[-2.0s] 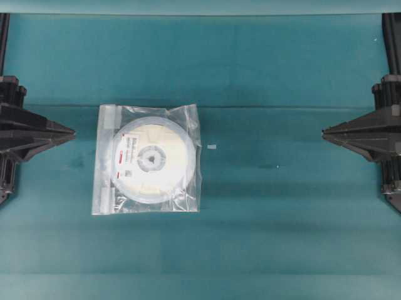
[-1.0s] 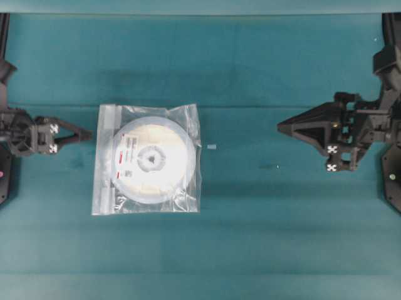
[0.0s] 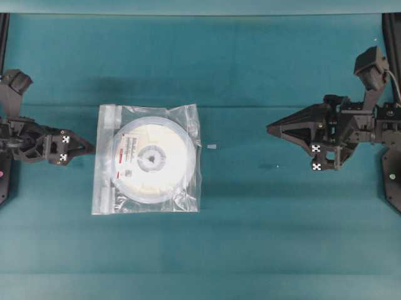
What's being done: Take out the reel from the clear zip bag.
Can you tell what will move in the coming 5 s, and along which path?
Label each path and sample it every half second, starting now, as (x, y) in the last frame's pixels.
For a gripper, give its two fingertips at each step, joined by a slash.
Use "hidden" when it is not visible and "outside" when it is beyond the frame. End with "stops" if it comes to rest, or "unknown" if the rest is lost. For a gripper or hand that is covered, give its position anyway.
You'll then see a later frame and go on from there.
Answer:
robot's left gripper: (80, 139)/(97, 148) (93, 144)/(108, 151) (102, 145)/(116, 151) (110, 147)/(110, 148) stops
robot's right gripper: (272, 126)/(272, 125) (272, 127)/(273, 126) (272, 128)/(273, 127) (273, 132)/(273, 132) (255, 158)/(268, 149) (213, 161)/(234, 149) (199, 158)/(220, 147) (188, 154)/(209, 144) (183, 155)/(205, 145) (181, 156)/(203, 146) (176, 155)/(194, 147)

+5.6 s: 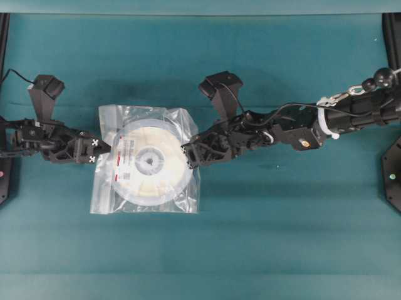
white component reel: (152, 163) (160, 163) (174, 162) (186, 160) (206, 157) (229, 157) (240, 157) (248, 158) (256, 158) stops
robot's right gripper: (187, 150)/(192, 148) (200, 151)/(204, 149) (221, 152)/(224, 151) (229, 151)/(232, 150) (250, 149)/(253, 148) (272, 149)/(274, 148) (293, 148)/(294, 148) (298, 150)/(300, 150) (297, 150)/(300, 149) (284, 151)/(309, 144) (281, 147)/(305, 140)

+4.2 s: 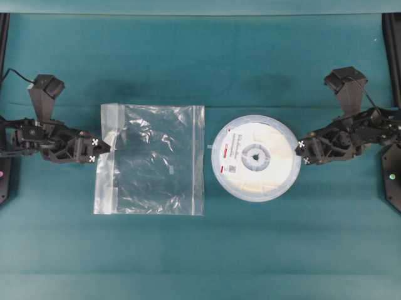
robot's left gripper: (110, 147)/(110, 147) (111, 146)/(111, 146) (101, 141)/(120, 150) (94, 133)/(111, 143) (75, 120)/(85, 135) (71, 128)/(71, 158) (63, 118)/(58, 159) (55, 113)/(49, 156) stops
robot's right gripper: (292, 152)/(306, 148) (282, 147)/(306, 140) (280, 148)/(305, 141) (277, 149)/(300, 139) (276, 143)/(291, 124) (290, 152)/(294, 116) (320, 150)/(317, 104) (334, 151)/(328, 103) stops

